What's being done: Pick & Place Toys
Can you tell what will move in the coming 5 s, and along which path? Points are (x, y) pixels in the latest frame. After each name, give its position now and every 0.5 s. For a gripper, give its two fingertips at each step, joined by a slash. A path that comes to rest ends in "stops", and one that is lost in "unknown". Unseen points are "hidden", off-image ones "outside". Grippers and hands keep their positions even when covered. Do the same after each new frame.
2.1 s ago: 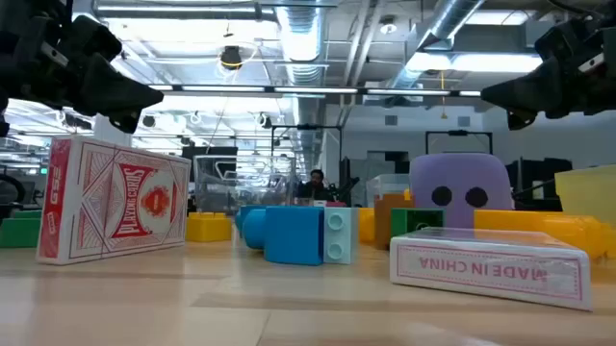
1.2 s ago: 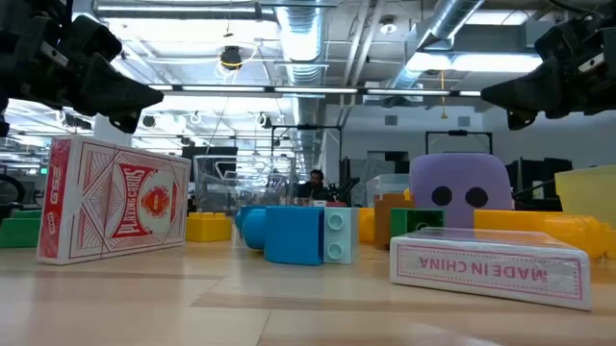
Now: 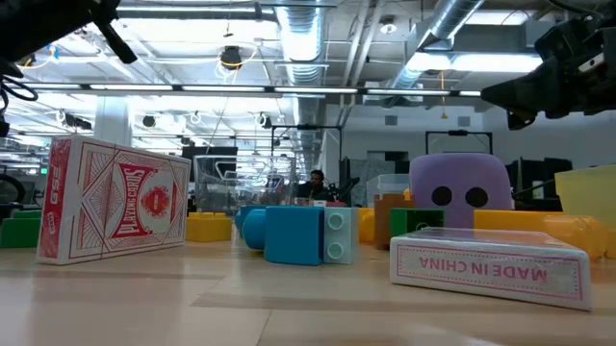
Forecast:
robot's left gripper: outside outside outside outside outside (182, 24)/outside (163, 107)/(113, 84) (148, 151)/(88, 146) (151, 162)/(85, 155) (143, 169)/(75, 159) (138, 190)/(66, 187)
robot's right gripper: (479, 97)/(479, 97) (478, 68)/(477, 68) outside outside outside outside outside outside outside outside outside

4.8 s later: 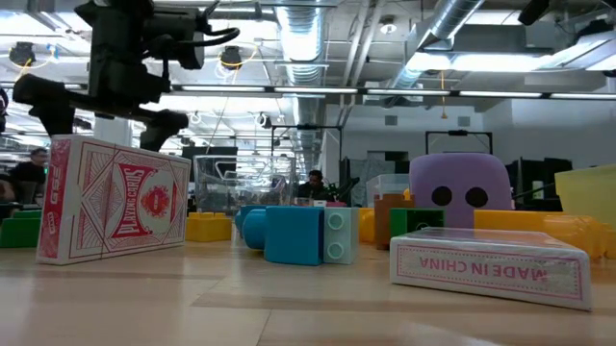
pink foam die: hidden hidden hidden (116, 175) (141, 131) (218, 57) (292, 35) (306, 46) (287, 97) (273, 136) (262, 159)
robot's left gripper: (140, 181)/(67, 175) (135, 198)/(67, 198) (133, 197)/(72, 198) (144, 174)/(93, 175) (168, 134)/(127, 132) (240, 63)/(216, 55) (320, 29)/(325, 26) (305, 42)/(315, 47) (289, 101)/(292, 106) (270, 144)/(268, 149) (267, 158)/(263, 165)

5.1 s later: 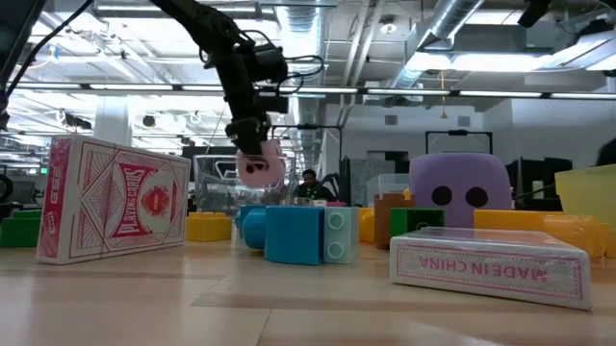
pink foam die: (260, 163) (259, 168) (258, 171) (258, 171) (256, 170) (253, 167) (254, 174) (249, 201) stops
robot's left gripper: (266, 163)/(262, 170) (261, 169)/(257, 178) (264, 168)/(260, 177) (262, 164)/(260, 176) (261, 163)/(259, 176) (257, 159)/(257, 169) (249, 163)/(260, 163) (249, 160)/(265, 160) (256, 122)/(267, 118) (269, 65)/(280, 45) (266, 30)/(276, 4)

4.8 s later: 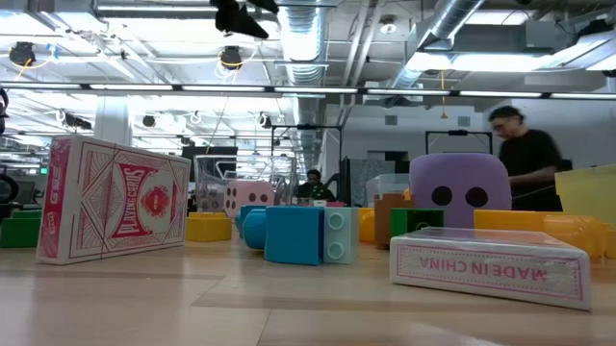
robot's left gripper: (268, 39)/(278, 14) (265, 29)/(276, 3) (265, 21)/outside (260, 8)/outside (254, 17)/outside (253, 17)/(252, 1) (253, 18)/(253, 2) (250, 22)/(250, 8) (246, 26)/(247, 13) stops
robot's right gripper: outside outside outside outside outside/(481, 6) outside/(469, 39) (493, 5)/(481, 70) (461, 101)/(443, 126) (477, 156)/(459, 168) (455, 176)/(443, 182) (468, 188)/(458, 191)

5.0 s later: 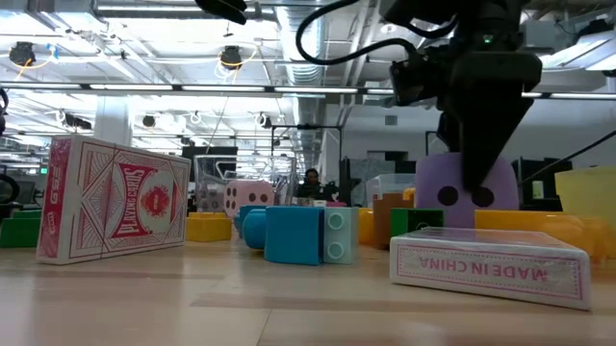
purple foam die: (467, 199) (451, 168) (438, 143) hidden hidden hidden hidden hidden hidden hidden hidden
robot's left gripper: (246, 26)/(247, 12) (245, 27)/(247, 12) (243, 29)/(242, 13) outside outside outside outside outside outside outside outside
robot's right gripper: (468, 188)/(458, 191) (468, 184)/(461, 192) (413, 80)/(431, 118) outside outside outside outside outside outside outside outside

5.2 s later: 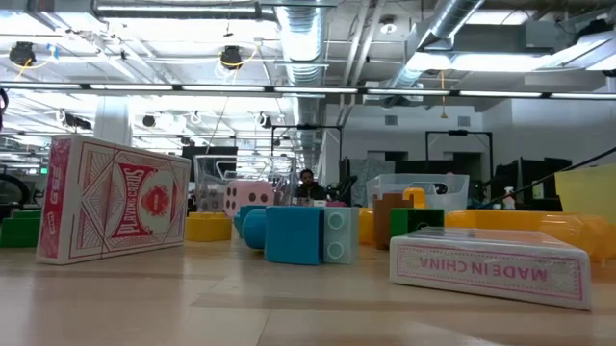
purple foam die: hidden hidden hidden (272, 16) (296, 53) (301, 85) (278, 109) (254, 132) (239, 149) (237, 157) (235, 165)
robot's left gripper: outside outside outside (285, 19)/outside (299, 62)/(324, 37) (293, 100)/(324, 83) (249, 119)/(286, 111) (227, 134)/(267, 128) (220, 161)/(261, 156) (217, 171)/(258, 166) (217, 171)/(258, 166)

